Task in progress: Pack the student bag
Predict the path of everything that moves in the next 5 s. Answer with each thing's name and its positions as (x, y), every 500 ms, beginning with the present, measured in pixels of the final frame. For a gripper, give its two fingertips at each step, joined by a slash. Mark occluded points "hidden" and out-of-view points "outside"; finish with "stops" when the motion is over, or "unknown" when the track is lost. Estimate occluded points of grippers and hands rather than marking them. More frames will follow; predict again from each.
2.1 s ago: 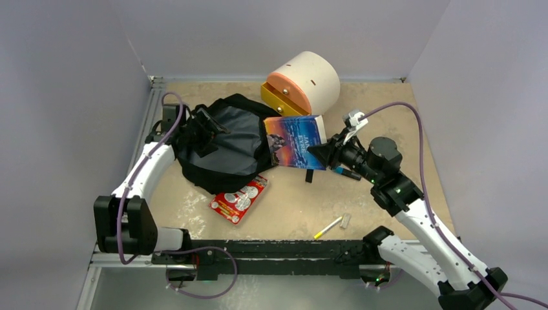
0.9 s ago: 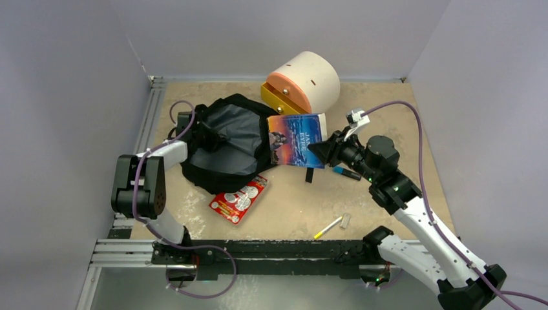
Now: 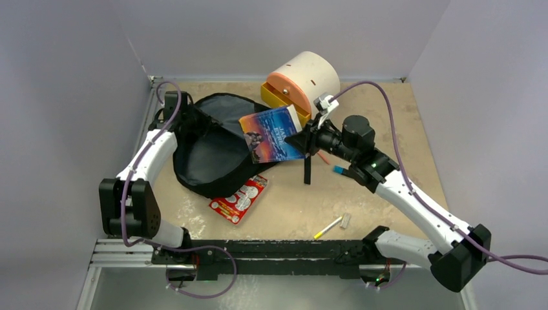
blue book: (272, 134) (268, 127) (251, 134) (229, 144) (220, 142) (221, 141) (223, 139) (223, 136) (223, 137) (223, 141) (224, 142)
robot's left gripper: (220, 123)/(221, 122) (220, 122)/(221, 121) (220, 118)/(221, 117) (221, 117)/(222, 116) (222, 117)/(222, 116) (223, 118)/(224, 116) (222, 114)/(222, 112) (222, 114)/(223, 113) (223, 113)/(223, 112) (226, 115)/(226, 114) (222, 111)/(223, 110)
robot's right gripper: (286, 137)/(290, 133) (282, 130)/(287, 127) (253, 138)/(258, 132) (247, 143)/(250, 136) (232, 153)/(234, 146) (223, 144)/(224, 138) (228, 141)/(227, 136) (225, 139)/(224, 135) (227, 136)/(228, 122) (221, 130)/(233, 111) (236, 147)/(251, 132)

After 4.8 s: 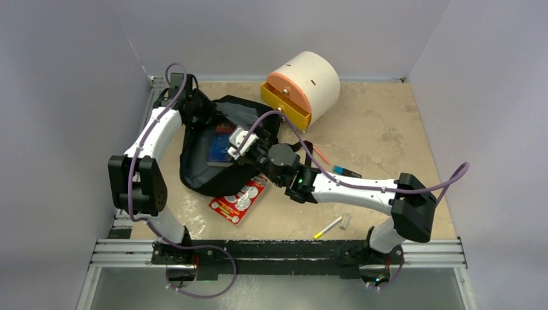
red book: (239, 199) (238, 199) (237, 199) (235, 200) (240, 199) (251, 196) (263, 195) (266, 196) (266, 193) stops
robot's left gripper: (225, 114)/(226, 113) (218, 102)/(219, 101) (208, 113)/(220, 104) (196, 127)/(213, 118) (198, 131)/(215, 123) (214, 153)/(234, 149) (245, 181)/(264, 187) (259, 195)/(279, 206) (258, 198)/(273, 204) (260, 200)/(263, 200) (259, 201)/(261, 202)
robot's right gripper: (228, 140)/(242, 122) (252, 162)/(270, 155) (251, 182)/(269, 182) (254, 187)/(270, 188) (260, 186)/(264, 187) (275, 182)/(275, 182) (287, 179)/(287, 179) (284, 179)/(284, 179) (283, 180)/(283, 180) (280, 176)/(283, 178) (295, 173)/(308, 185)

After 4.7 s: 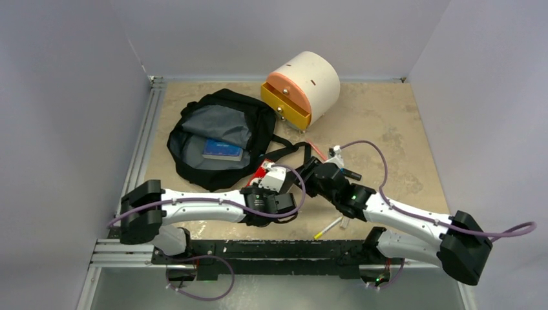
red book: (267, 190) (268, 191) (269, 193) (271, 196) (271, 196) (272, 192) (280, 178) (288, 172) (289, 178) (287, 184) (285, 190)
robot's left gripper: (259, 199)/(261, 200) (257, 203)/(259, 204) (262, 205)/(264, 207) (264, 206)/(265, 207) (265, 206)/(266, 208) (261, 203)/(273, 215) (265, 191)/(276, 206) (265, 153)/(275, 171) (278, 167)/(283, 185) (282, 175)/(283, 179) (282, 187)/(282, 192)
robot's right gripper: (287, 174)/(295, 181) (300, 167)/(314, 179) (289, 161)/(308, 169) (284, 169)/(302, 173) (280, 180)/(291, 183) (284, 179)/(285, 179) (293, 158)/(295, 156) (295, 154)/(296, 151) (297, 166)/(297, 163) (297, 171)/(298, 162) (300, 181)/(300, 164)

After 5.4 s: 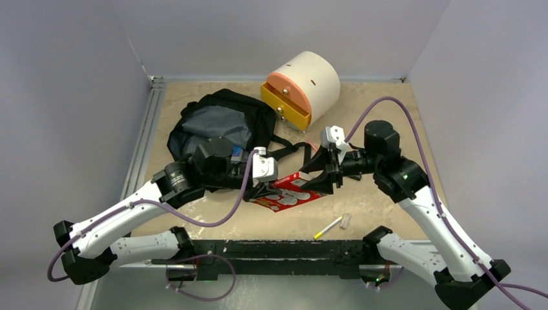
red book: (289, 192) (289, 180) (295, 160) (295, 155) (295, 152) (291, 151) (267, 151) (242, 150) (226, 137) stops
robot's left gripper: (283, 187)/(283, 192) (283, 179)/(284, 184) (239, 138)/(258, 150) (204, 142)/(219, 131) (210, 147)/(218, 132) (208, 141)/(213, 128) (209, 132)/(210, 131) (206, 119)/(206, 118) stops
robot's right gripper: (300, 185)/(299, 171) (299, 178)/(299, 176) (309, 157)/(311, 154) (309, 150)/(311, 148) (309, 147)/(311, 145) (309, 146)/(311, 145) (302, 142)/(303, 141) (254, 145)/(255, 143) (239, 137)/(240, 134) (230, 144)/(231, 142) (221, 145)/(222, 142)

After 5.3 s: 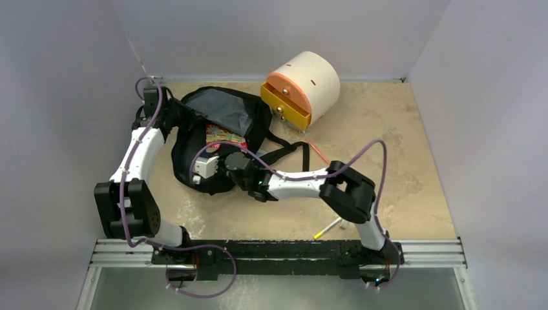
red book: (226, 140) (226, 136) (225, 134) (222, 146) (221, 154) (222, 154) (222, 153) (223, 153) (223, 153) (222, 152) (221, 148)
robot's left gripper: (205, 115)/(205, 114) (205, 115)/(206, 114) (206, 116)/(206, 115) (205, 116)/(207, 113) (193, 128)/(202, 116) (191, 161)/(200, 150) (201, 163)/(211, 155) (215, 179)/(224, 169) (218, 175)/(224, 163) (214, 174)/(221, 163) (210, 171)/(217, 160)
robot's right gripper: (222, 143)/(222, 141) (219, 140)/(219, 138) (222, 137)/(221, 130) (217, 151)/(225, 132) (223, 119)/(241, 103) (228, 133)/(244, 121) (230, 139)/(246, 129) (232, 143)/(249, 133) (238, 136)/(255, 130) (238, 143)/(242, 141) (238, 134)/(238, 134)

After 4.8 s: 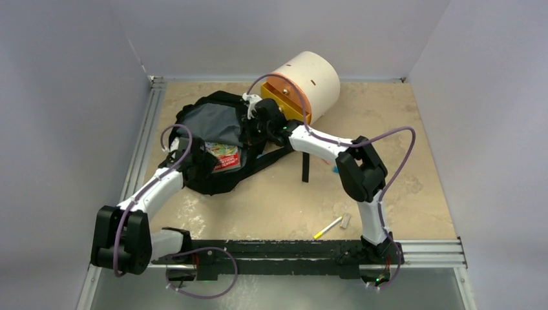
robot's left gripper: (211, 173)/(218, 162) (207, 161)/(215, 152) (211, 151)/(218, 143) (197, 149)/(205, 140) (175, 164)/(185, 153) (182, 179)/(192, 169) (189, 186)/(199, 175) (197, 183)/(199, 181) (213, 185)/(213, 184) (194, 173)/(206, 162) (169, 144)/(182, 135)
robot's right gripper: (240, 139)/(240, 139) (239, 137)/(239, 137) (241, 143)/(241, 143) (236, 147)/(238, 144) (236, 161)/(239, 151) (231, 157)/(239, 149) (249, 156)/(259, 154) (248, 157)/(258, 156) (254, 156)/(265, 155) (256, 153)/(268, 151) (248, 156)/(259, 152)

